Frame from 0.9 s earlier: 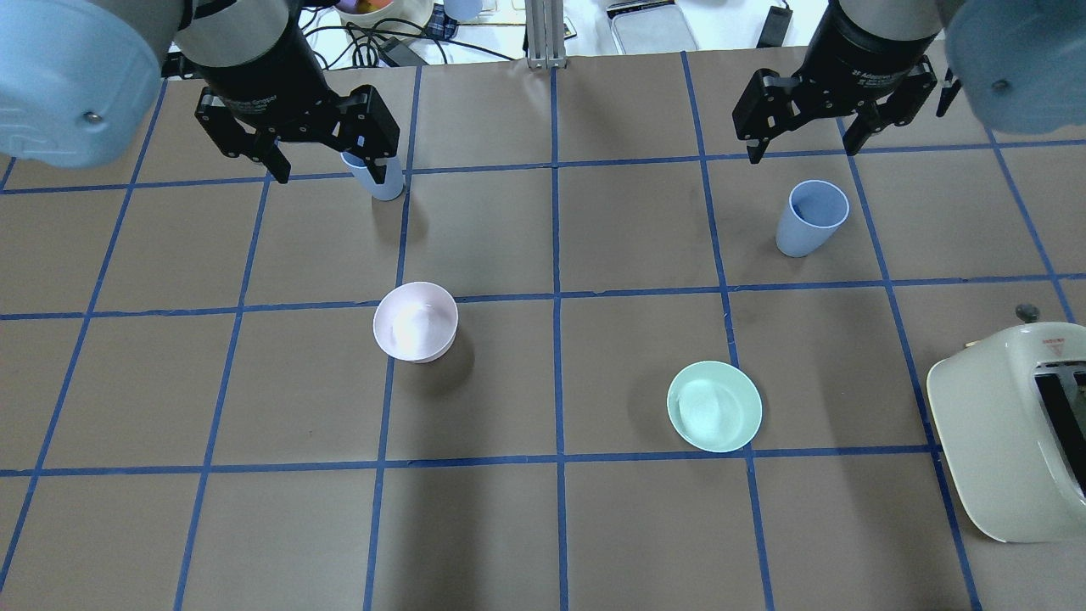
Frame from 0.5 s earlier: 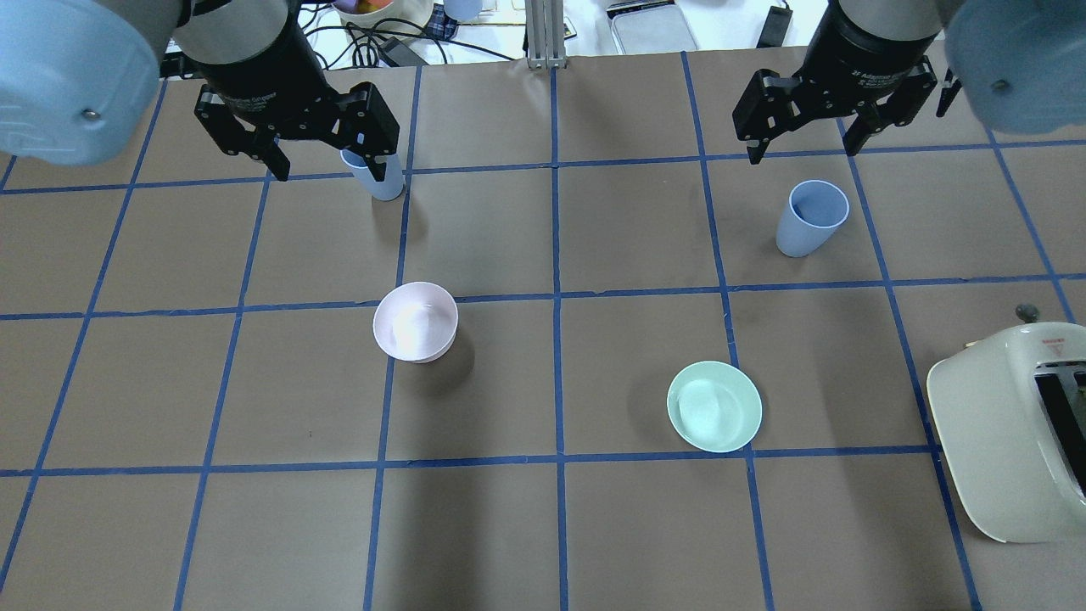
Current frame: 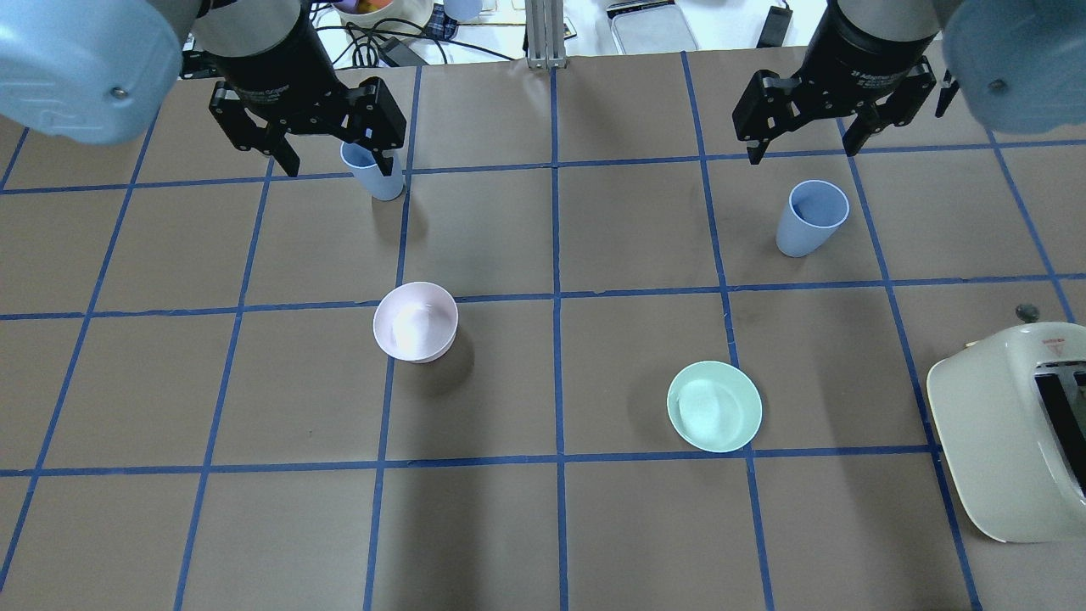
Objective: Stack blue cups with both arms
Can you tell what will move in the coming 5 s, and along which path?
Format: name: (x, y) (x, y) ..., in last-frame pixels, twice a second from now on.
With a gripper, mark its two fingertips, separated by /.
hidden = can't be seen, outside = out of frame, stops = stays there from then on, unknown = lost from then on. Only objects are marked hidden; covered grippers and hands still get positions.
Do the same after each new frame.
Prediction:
blue cup: (373, 165) (373, 165) (373, 165) (373, 165) (373, 165) (450, 168) (520, 199) (555, 223) stops
blue cup: (811, 217) (811, 217) (811, 217) (811, 217) (811, 217) (809, 218) (814, 205) (821, 177) (776, 156) (693, 154) (600, 161)
robot's left gripper: (301, 171)/(386, 169) (320, 144)/(399, 143) (342, 125)/(405, 122) (358, 145)/(411, 142) (387, 156)/(398, 155) (454, 148)/(457, 147) (564, 185)/(567, 185) (571, 213)/(579, 212) (510, 191)/(568, 190) (443, 184)/(521, 183) (352, 210)/(435, 203)
robot's right gripper: (754, 158)/(842, 151) (771, 143)/(854, 137) (818, 155)/(887, 154) (817, 193)/(881, 193) (808, 213)/(864, 214) (816, 223)/(845, 223) (834, 211)/(837, 211) (847, 178)/(851, 178) (810, 154)/(814, 154) (699, 161)/(702, 161) (628, 167)/(632, 168)

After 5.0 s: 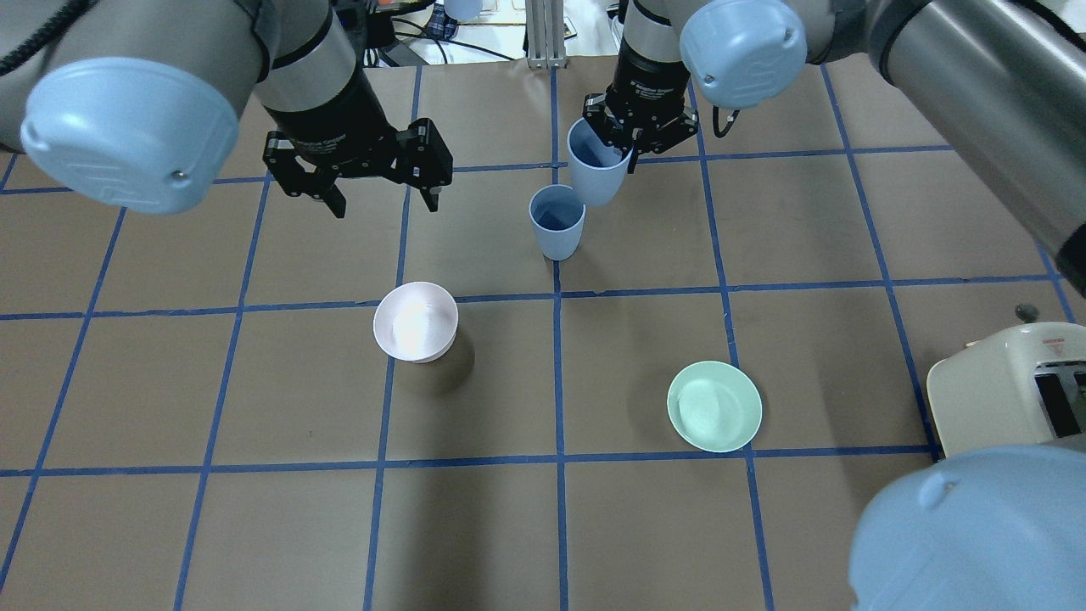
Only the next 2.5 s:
blue cup: (597, 161) (561, 177) (556, 190) (555, 198) stops
robot's left gripper: (349, 210)/(433, 203) (304, 183)/(391, 172) stops
robot's right gripper: (626, 168)/(630, 168) (586, 184)/(590, 185) (580, 196)/(584, 197) (573, 185)/(601, 190) (653, 131)/(728, 127) (737, 162)/(822, 150)

